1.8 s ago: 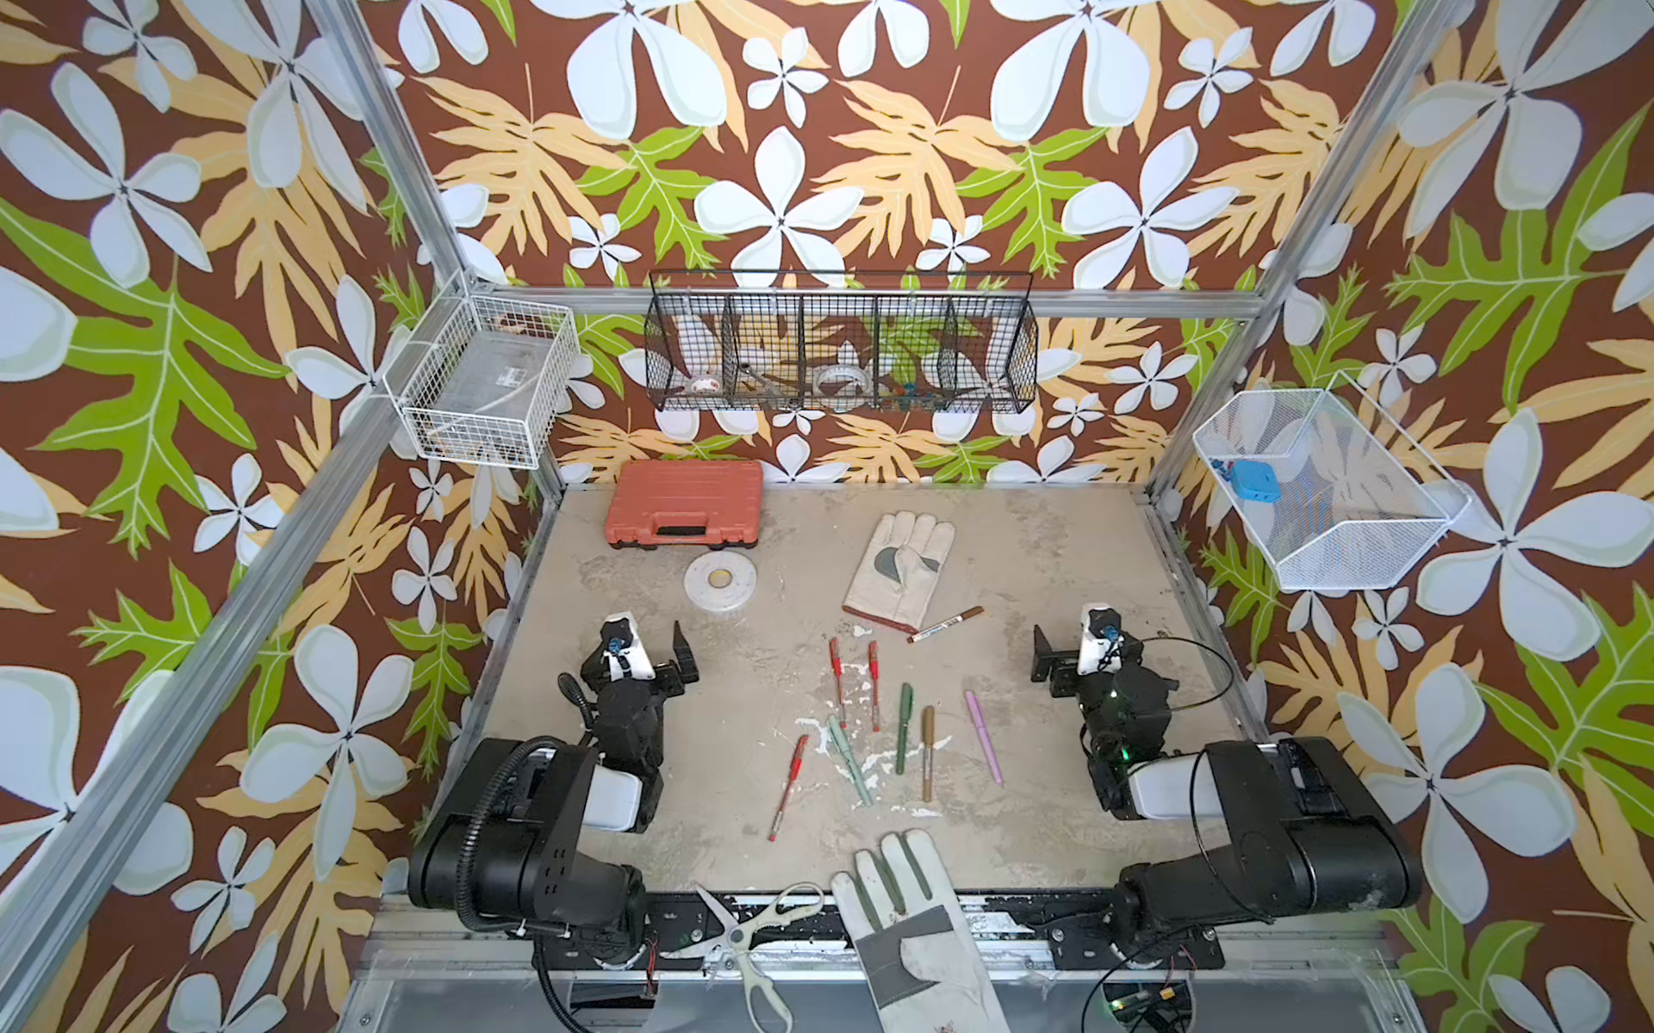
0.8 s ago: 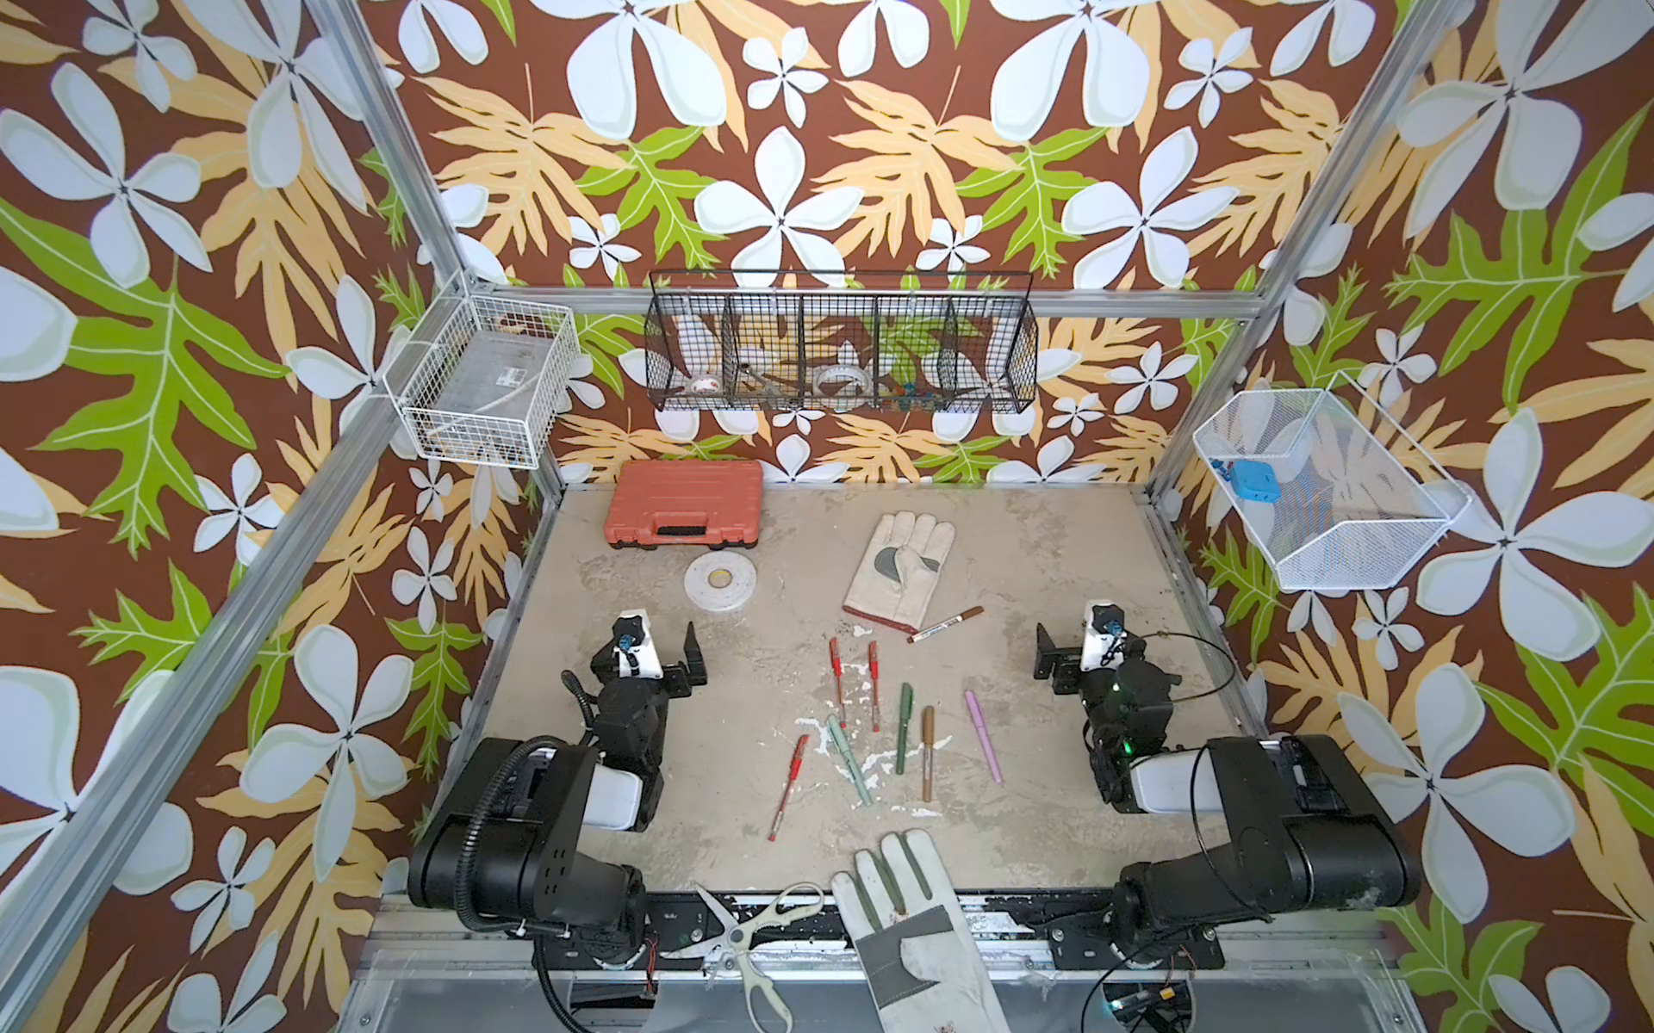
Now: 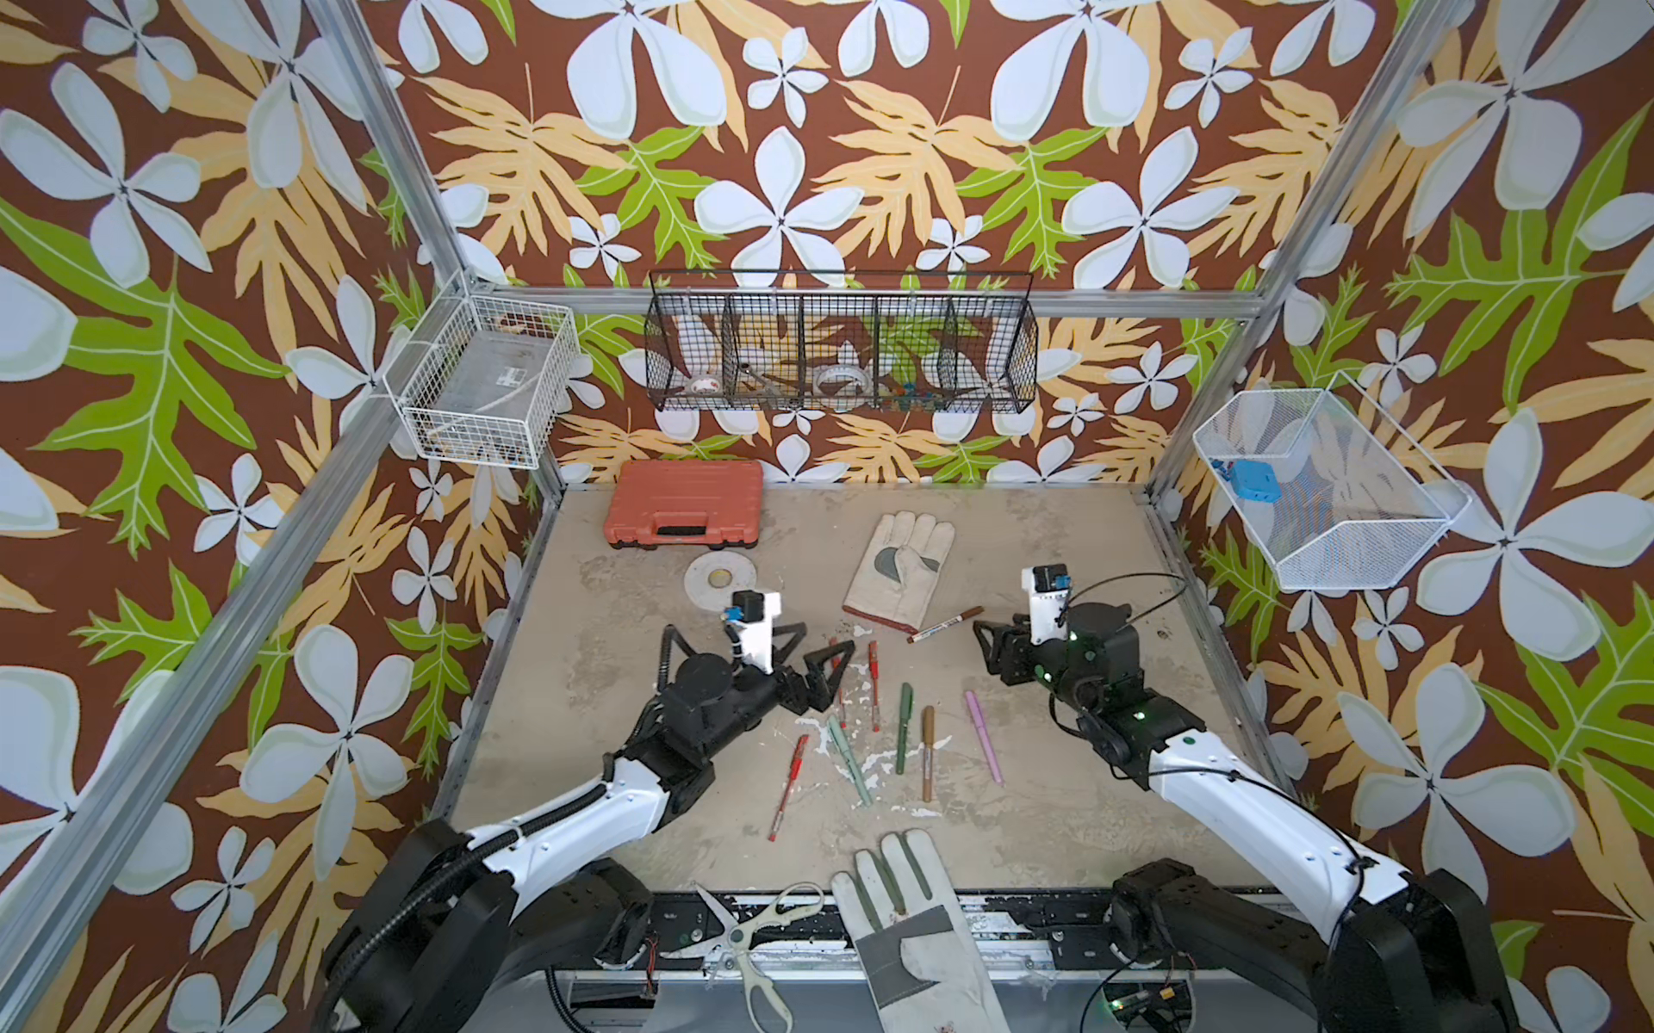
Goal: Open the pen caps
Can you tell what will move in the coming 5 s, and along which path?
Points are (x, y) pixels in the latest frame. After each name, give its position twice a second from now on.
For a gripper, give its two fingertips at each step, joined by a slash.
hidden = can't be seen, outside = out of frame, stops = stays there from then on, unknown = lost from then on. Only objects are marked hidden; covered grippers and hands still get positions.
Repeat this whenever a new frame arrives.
pink pen body: (987, 744) hidden (987, 744) (987, 744) (983, 737) (979, 730) (943, 702) (875, 657) (867, 673) (860, 684) (854, 687)
pink pen cap: (974, 705) (974, 705) (974, 705) (974, 705) (971, 699) (968, 693) (930, 666) (854, 623) (845, 639) (835, 652) (828, 654)
robot's left gripper: (806, 628)/(852, 645) (880, 688)/(920, 710) (887, 698)/(924, 719) (894, 709)/(927, 729) (893, 709)/(927, 730) (892, 711)/(927, 731) (860, 683)/(905, 707) (794, 632)/(826, 627) (811, 645)/(833, 646) (819, 645)/(835, 647) (835, 653)/(844, 655)
robot's right gripper: (975, 623)/(1011, 618) (956, 712)/(991, 705) (968, 734)/(1004, 728) (979, 741)/(1002, 738) (982, 748)/(989, 747) (978, 746)/(983, 745) (943, 694)/(946, 693) (872, 661)/(875, 660) (869, 682)/(871, 680) (856, 695)/(857, 693) (853, 695)/(855, 692)

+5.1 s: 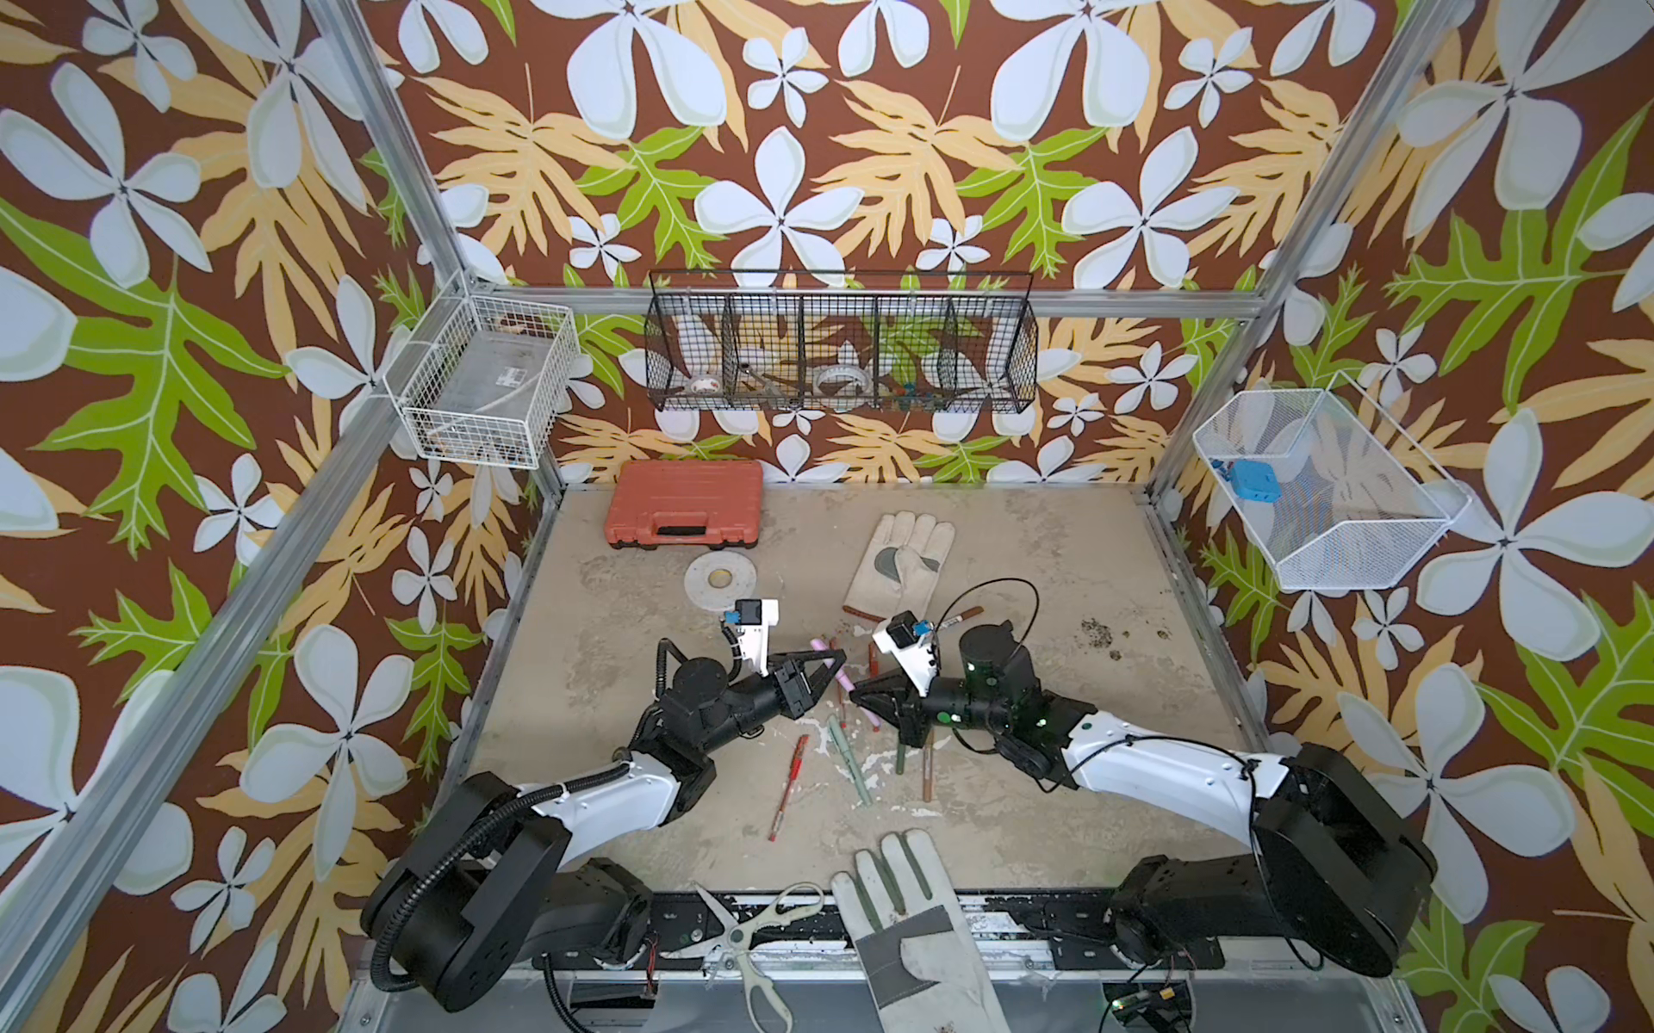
robot's right gripper: (852, 694)/(853, 693) (844, 709)/(860, 682) (847, 714)/(859, 688) (847, 710)/(851, 700) (846, 705)/(847, 702) (842, 697)/(844, 694) (833, 711)/(835, 708) (826, 710)/(828, 708) stops

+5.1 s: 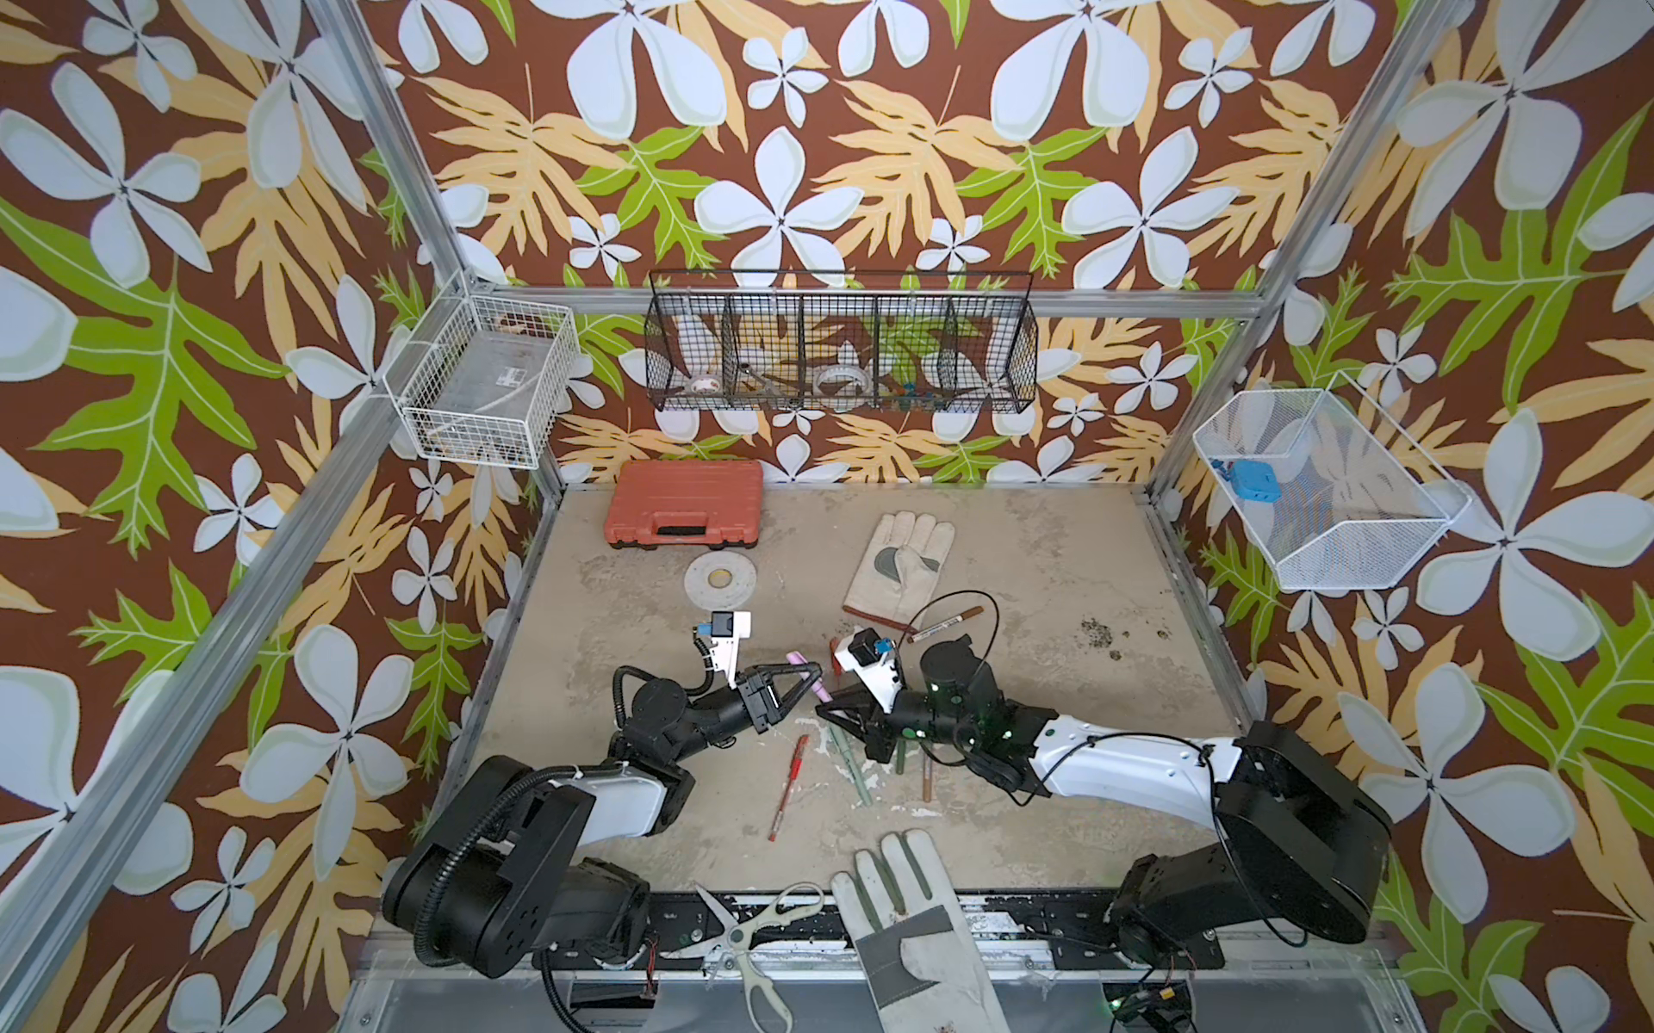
pink pen body: (822, 692) (811, 692) (814, 718) (851, 694) (907, 667) (964, 643) (979, 645) (982, 648) (987, 651) (1000, 658) (1010, 664)
pink pen cap: (799, 664) (788, 661) (771, 644) (745, 630) hidden hidden hidden hidden hidden hidden hidden
robot's left gripper: (815, 666)/(817, 667) (804, 663)/(806, 664) (782, 640)/(785, 640) (765, 625)/(769, 625) (721, 636)/(728, 632) (718, 645)/(725, 641) (729, 654)/(737, 650) (736, 657)/(745, 654) (733, 659)/(758, 650) (767, 640)/(794, 638) (778, 639)/(803, 639)
robot's right gripper: (818, 712)/(819, 710) (806, 710)/(808, 707) (814, 737)/(816, 734) (846, 712)/(848, 709) (919, 661)/(922, 660) (953, 653)/(955, 652) (973, 653)/(976, 653) (970, 655)/(973, 655) (975, 655)/(978, 655) (1009, 658)/(1013, 659) (1007, 661)/(1021, 665)

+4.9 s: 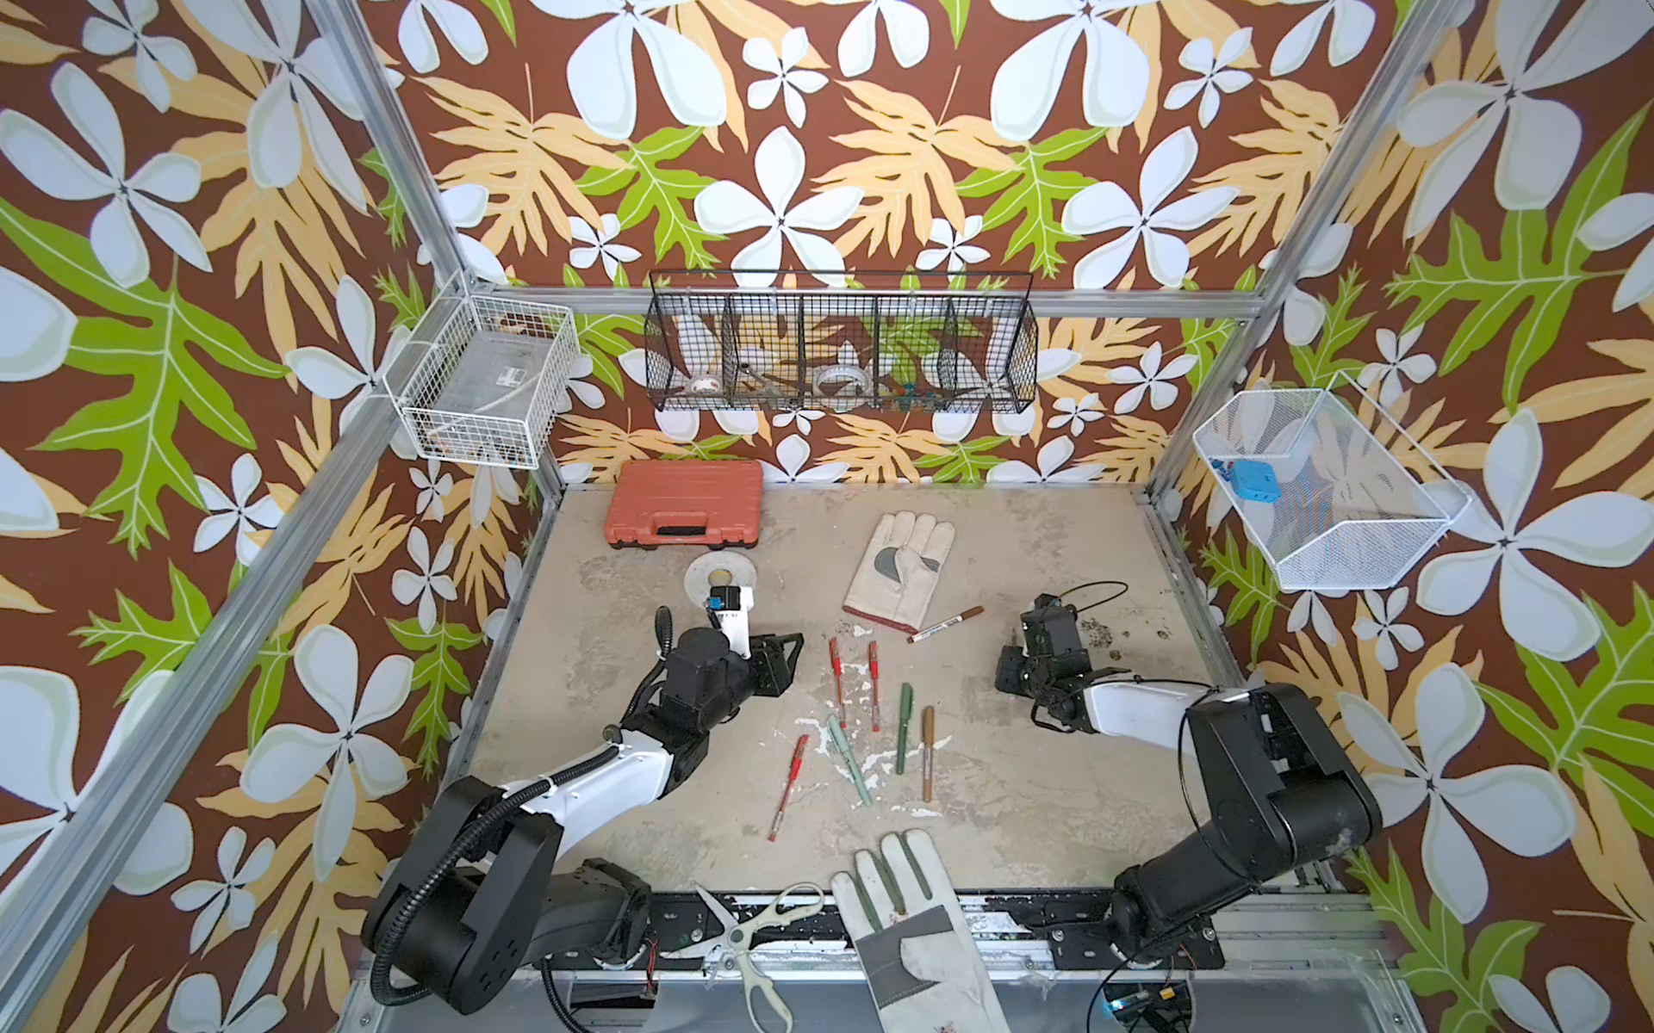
brown pen body: (928, 762) (928, 762) (928, 762) (928, 762) (928, 762) hidden hidden hidden (951, 690) (936, 652) (904, 649)
brown pen cap: (928, 726) (928, 726) (928, 726) (928, 726) (928, 726) hidden hidden hidden (941, 653) (922, 615) (886, 614)
robot's left gripper: (776, 639)/(802, 639) (779, 638)/(805, 639) (808, 644)/(834, 648) (809, 705)/(835, 705) (816, 723)/(842, 722) (818, 724)/(846, 724) (822, 722)/(848, 723) (824, 716)/(850, 717) (832, 700)/(858, 699) (832, 631)/(853, 628) (833, 636)/(853, 642)
robot's right gripper: (1007, 663)/(1020, 666) (1003, 660)/(1022, 664) (992, 647)/(1013, 649) (951, 724)/(973, 720) (932, 764)/(952, 758) (915, 760)/(935, 753) (930, 765)/(941, 761) (935, 763)/(941, 760) (947, 739)/(950, 739) (940, 642)/(942, 641) (901, 665)/(903, 663)

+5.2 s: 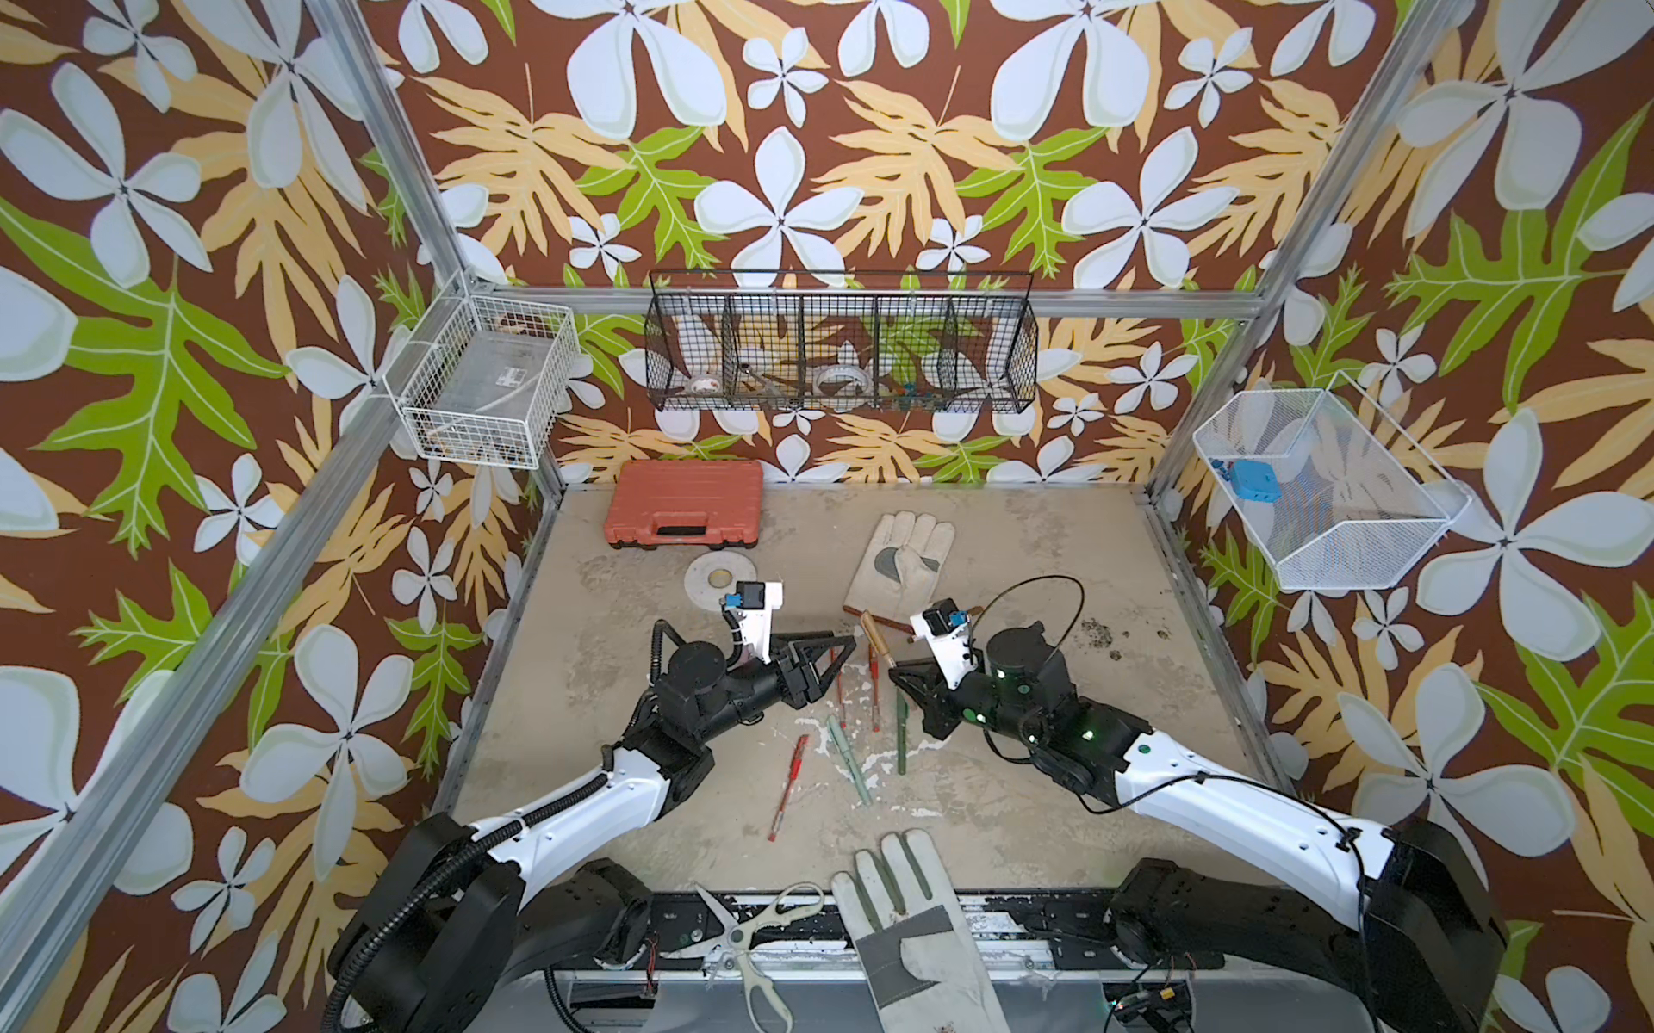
brown pen body: (889, 664) (873, 679) (869, 684) (864, 680) (867, 684) (872, 691) (863, 688) (853, 687) (850, 687) (845, 687) (836, 690)
brown pen cap: (871, 630) (853, 646) (846, 648) (841, 649) (848, 655) (856, 660) (846, 657) (835, 656) (831, 657) (824, 659) (815, 661)
robot's left gripper: (834, 636)/(853, 642) (846, 644)/(860, 650) (855, 652)/(860, 654) (851, 650)/(855, 653) (863, 662)/(866, 665) (873, 669)/(876, 673) (867, 663)/(870, 667) (848, 661)/(852, 663) (844, 665)/(847, 667) (838, 662)/(840, 665) (831, 667)/(833, 669)
robot's right gripper: (891, 672)/(892, 671) (872, 685)/(874, 683) (866, 690)/(867, 688) (865, 699)/(881, 675) (868, 709)/(876, 691) (862, 713)/(863, 707) (855, 705)/(858, 702) stops

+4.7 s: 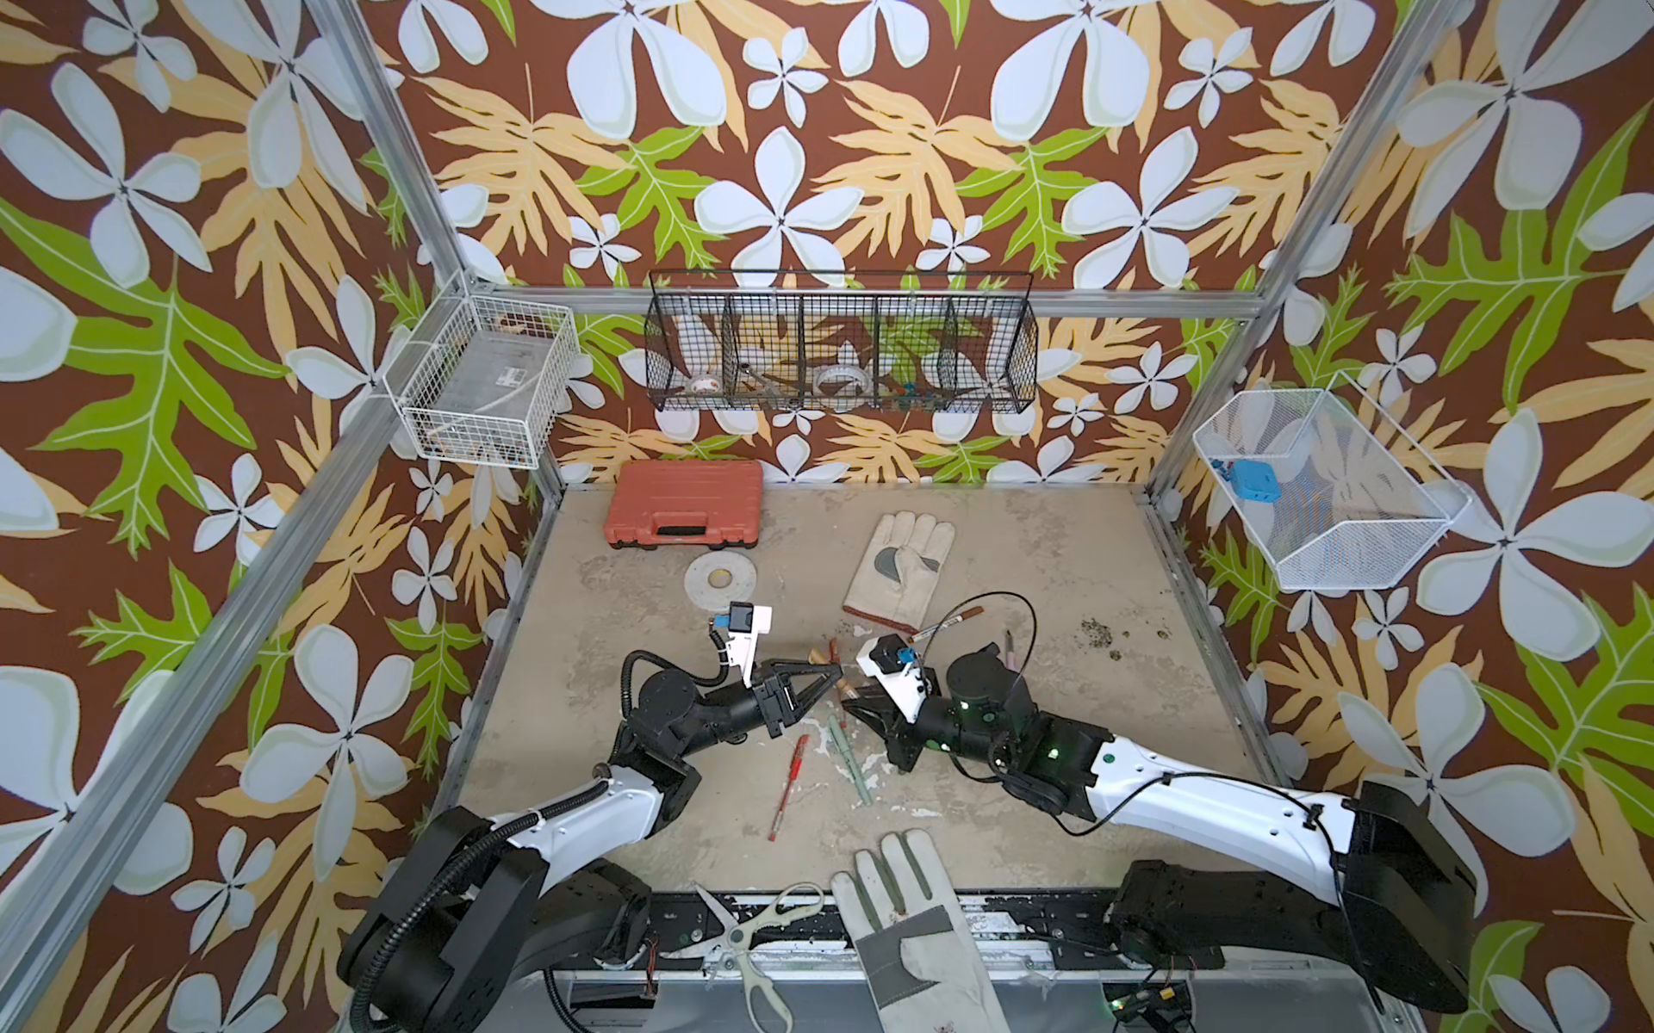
brown pen body: (843, 690) (832, 690) (827, 690) (827, 690) (817, 692) (812, 694) (822, 709) (850, 709) (915, 677) (983, 642) (986, 643)
brown pen cap: (822, 661) (810, 661) (802, 661) (799, 661) (792, 663) (787, 664) (767, 643) (755, 629) (756, 628) (762, 635) hidden
robot's left gripper: (834, 665)/(836, 667) (827, 667)/(829, 669) (816, 662)/(818, 664) (812, 665)/(814, 667) (806, 663)/(808, 664) (798, 664)/(800, 665) (776, 638)/(778, 639) (766, 625)/(769, 626) (768, 618)/(774, 616) (769, 643)/(776, 641) (768, 654)/(775, 652)
robot's right gripper: (847, 702)/(850, 698) (844, 707)/(846, 703) (835, 700)/(837, 697) (833, 708)/(834, 705) (824, 705)/(828, 702) (821, 706)/(824, 703) (834, 728)/(836, 724) (850, 726)/(852, 723) (905, 676)/(908, 674) (978, 654)/(981, 654) (978, 654)/(981, 654)

